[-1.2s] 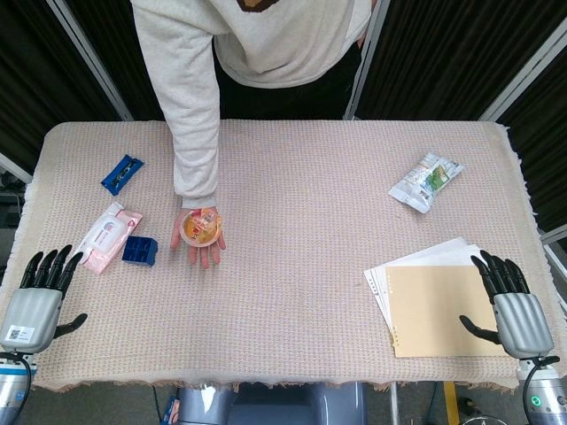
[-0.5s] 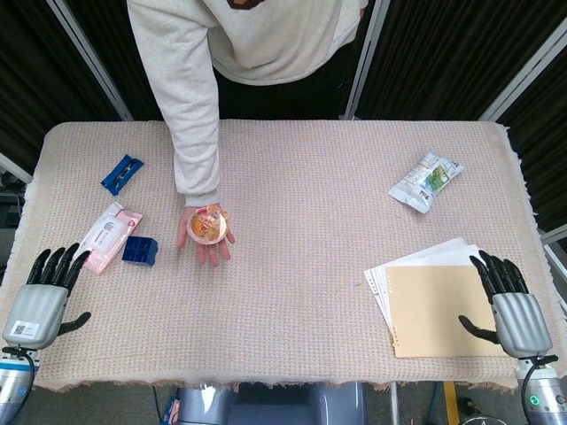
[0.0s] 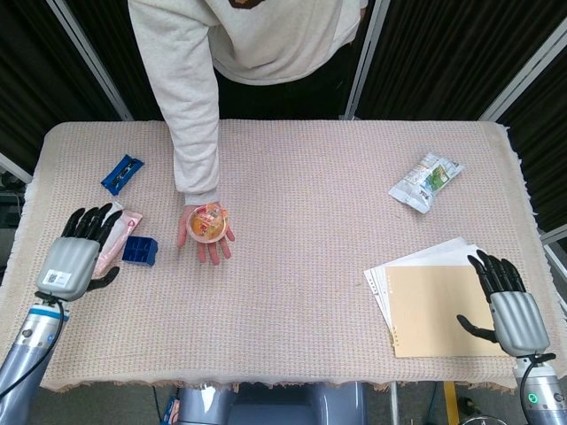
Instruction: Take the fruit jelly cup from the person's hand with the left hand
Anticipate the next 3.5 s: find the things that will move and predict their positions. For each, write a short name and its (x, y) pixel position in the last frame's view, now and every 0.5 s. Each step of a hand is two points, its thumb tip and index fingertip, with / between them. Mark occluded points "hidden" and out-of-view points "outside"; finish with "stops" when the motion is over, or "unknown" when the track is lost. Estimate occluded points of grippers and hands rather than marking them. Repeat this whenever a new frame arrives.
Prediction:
orange fruit jelly cup: (207, 224) (208, 225) (207, 225) (210, 223) (213, 221) (206, 227) (158, 270) (156, 282)
left robot hand: (118, 267)/(121, 212) (165, 246)/(178, 193) (195, 246)/(210, 195) (208, 244)/(219, 196) (216, 241)/(223, 195) (207, 249)/(217, 203) (157, 293)/(172, 249) (152, 300)/(168, 263)

